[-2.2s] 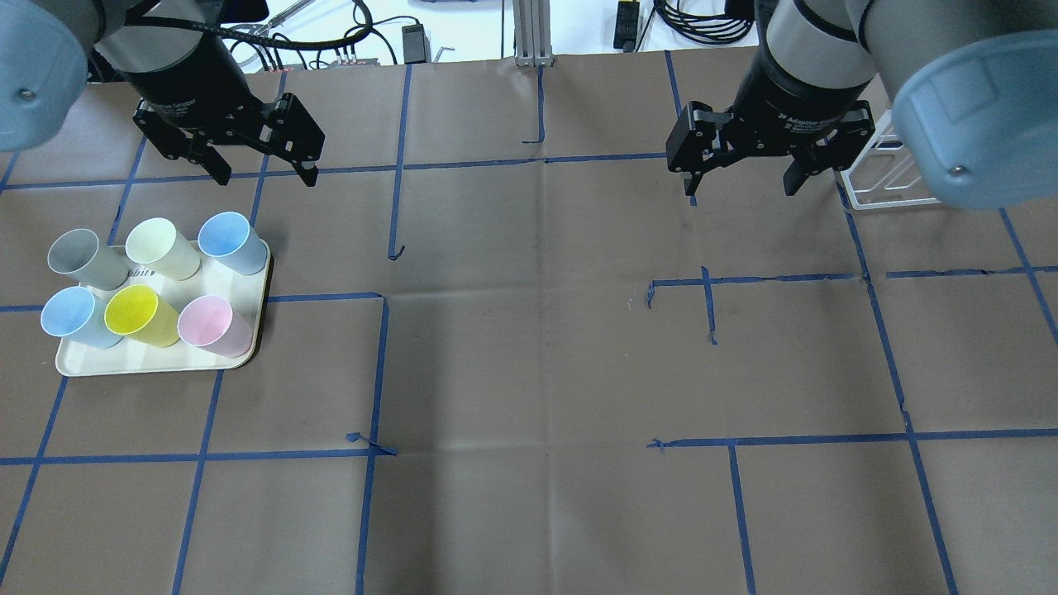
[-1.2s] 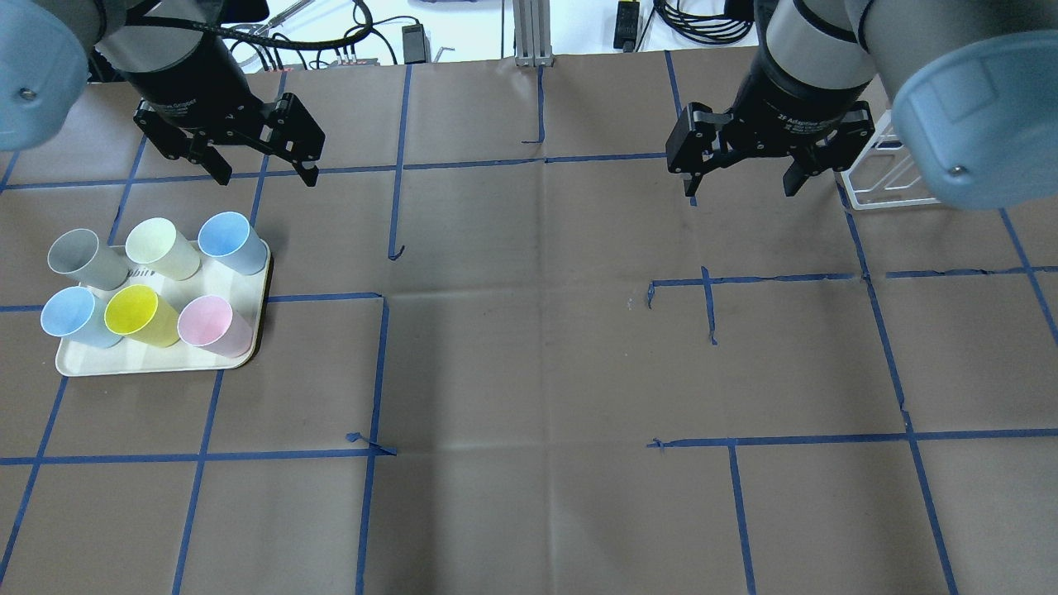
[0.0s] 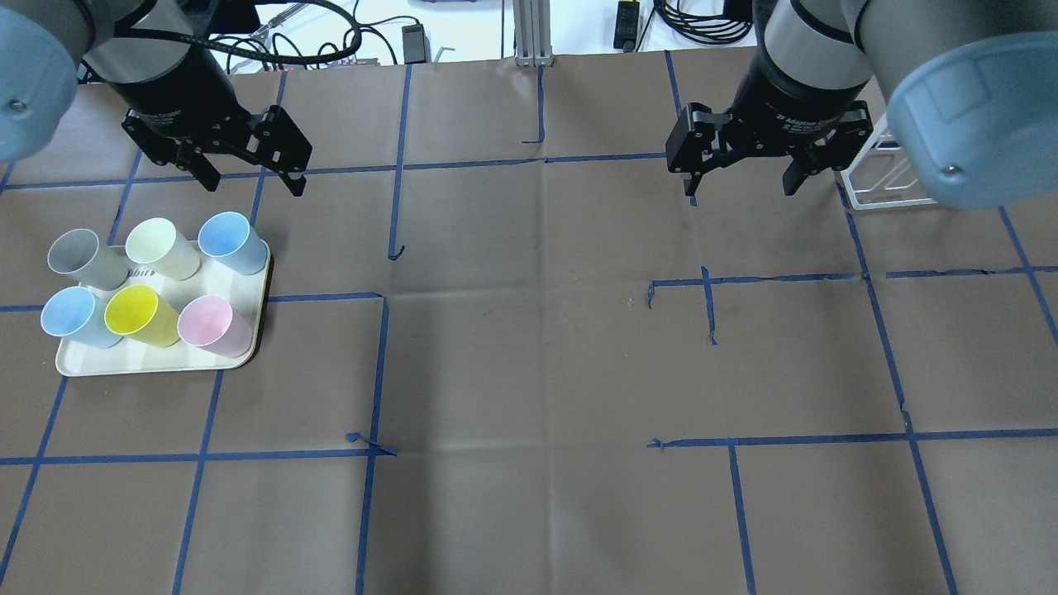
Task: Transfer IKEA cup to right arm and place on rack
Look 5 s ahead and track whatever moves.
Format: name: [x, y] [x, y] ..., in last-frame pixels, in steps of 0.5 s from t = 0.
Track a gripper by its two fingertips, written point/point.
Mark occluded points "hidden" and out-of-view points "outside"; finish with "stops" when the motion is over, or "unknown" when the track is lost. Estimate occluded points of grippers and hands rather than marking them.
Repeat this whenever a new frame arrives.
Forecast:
robot's left gripper: [218, 186]/[297, 189] [146, 183]/[220, 189] [121, 165]/[193, 169] [150, 170]/[216, 170] [182, 194]/[243, 191] [208, 215]/[266, 213] [225, 237]/[280, 234] [230, 242]/[283, 240] [237, 241]/[277, 240] [255, 239]/[257, 239] [243, 225]/[246, 225]

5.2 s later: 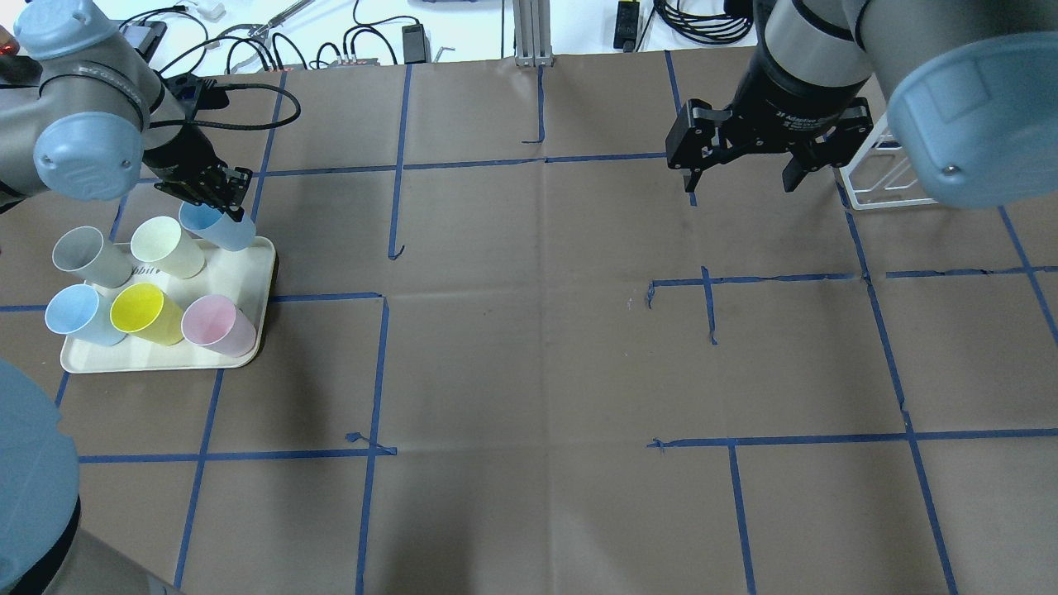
light blue cup: [217, 221] [185, 196] [161, 181] [202, 159] [256, 135] [317, 101] [378, 80] [427, 90] [464, 106] [489, 128] [499, 137]
robot's left gripper: [236, 217]/[238, 217] [209, 190]/[211, 190] [183, 171]/[186, 171] [214, 153]/[216, 153] [268, 132]/[270, 132] [322, 109]/[323, 109] [388, 88]/[389, 89] [439, 105]/[441, 107] [464, 110]/[466, 112] [492, 150]/[494, 152] [498, 169]/[499, 171]
robot's right gripper: [690, 185]/[780, 186] [690, 185]/[780, 186] [689, 181]/[779, 182] [688, 159]/[777, 161] [688, 159]/[778, 161] [681, 135]/[769, 138] [650, 82]/[736, 90] [635, 93]/[717, 106] [606, 73]/[677, 113] [582, 50]/[640, 110] [580, 31]/[627, 103]

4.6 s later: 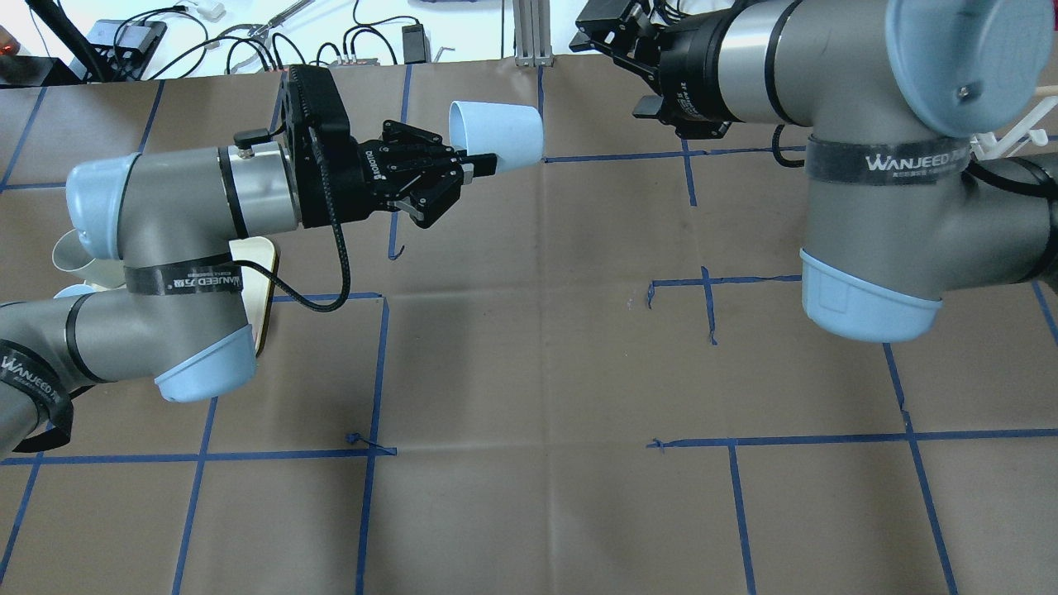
robot's right gripper: [579, 42]/[635, 105] [581, 43]/[626, 115] [594, 90]/[620, 164] [608, 95]/[611, 176] [608, 102]/[608, 180] [603, 102]/[603, 177] [581, 114]/[585, 186] [581, 100]/[576, 175] [557, 90]/[552, 165] [545, 85]/[541, 159] [530, 86]/[528, 159]

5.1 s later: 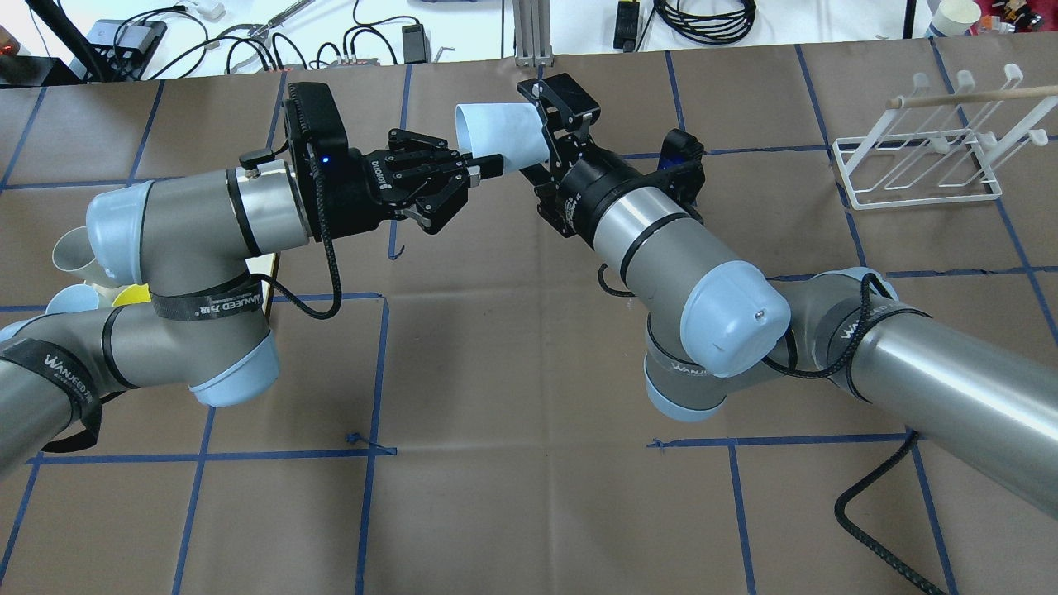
light blue cup: [503, 137] [503, 137] [503, 137] [503, 137] [503, 137] [498, 134] [489, 128] [492, 122] [523, 97] [594, 77] [674, 72]
robot's left gripper: [502, 160]/[503, 162] [502, 160]/[503, 162] [502, 160]/[503, 162] [502, 160]/[503, 162] [502, 159]/[503, 161] [501, 158]/[503, 160] [497, 148]/[504, 158] [492, 142]/[505, 161] [453, 116]/[485, 156] [368, 92]/[402, 115] [323, 105]/[359, 105]
robot's right gripper: [527, 86]/[526, 159] [513, 89]/[513, 163] [506, 87]/[505, 161] [505, 83]/[504, 157] [508, 91]/[507, 158] [509, 91]/[508, 154] [506, 84]/[503, 140] [501, 84]/[499, 139] [537, 45]/[533, 102] [593, 21]/[601, 72] [664, 22]/[694, 49]

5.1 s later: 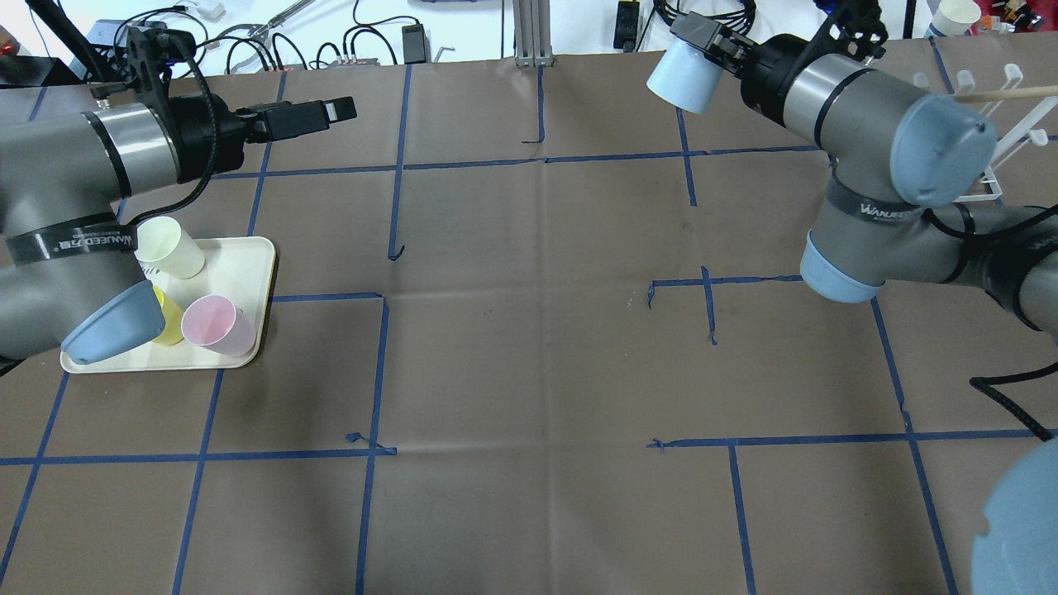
light blue cup: [686, 71] [820, 49] [918, 29] [951, 16] [966, 18] [959, 32] [949, 40] [943, 49] [936, 55] [929, 61] [920, 76]
robot's left gripper: [314, 109]/[353, 106] [259, 157]/[310, 142] [235, 180]/[297, 158] [240, 170]/[312, 150] [221, 183]/[302, 167] [236, 198]/[318, 186] [236, 207]/[318, 197] [234, 200]/[317, 190] stops
robot's right gripper: [679, 24]/[711, 46] [803, 9]/[848, 8] outside outside outside outside [934, 2]/outside [923, 18]/[969, 13] [913, 31]/[958, 26] [908, 38]/[952, 33] [905, 41]/[952, 36]

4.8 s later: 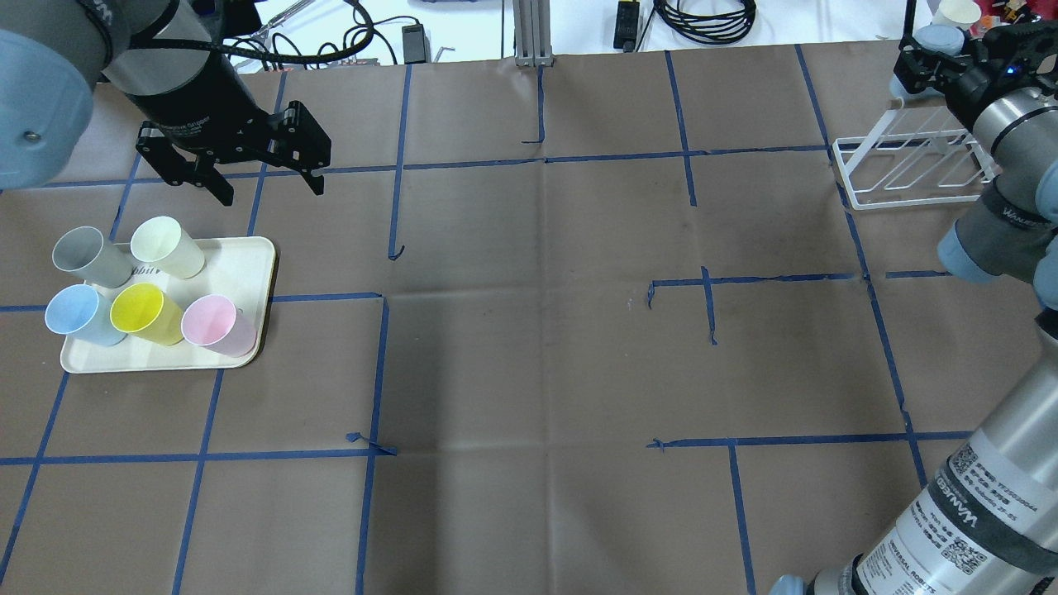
light blue cup: [927, 63] [910, 93] [908, 98] [908, 98] [908, 98] [908, 98] [908, 98] [908, 98] [908, 98] hidden hidden
robot's left gripper: [235, 199]/[317, 189] [235, 197]/[317, 187] [234, 194]/[317, 184] [235, 195]/[318, 185] [233, 196]/[316, 186] [232, 196]/[315, 187] [233, 196]/[316, 189] [232, 196]/[315, 189] [215, 199]/[296, 195] [113, 237]/[189, 234] [130, 265]/[200, 260]
robot's right gripper: [906, 40]/[951, 35] [903, 42]/[965, 35] [916, 21]/[979, 15] outside outside outside [754, 32]/[814, 44] [619, 47]/[679, 59] outside/[636, 25] outside/[639, 24] outside/[647, 4]

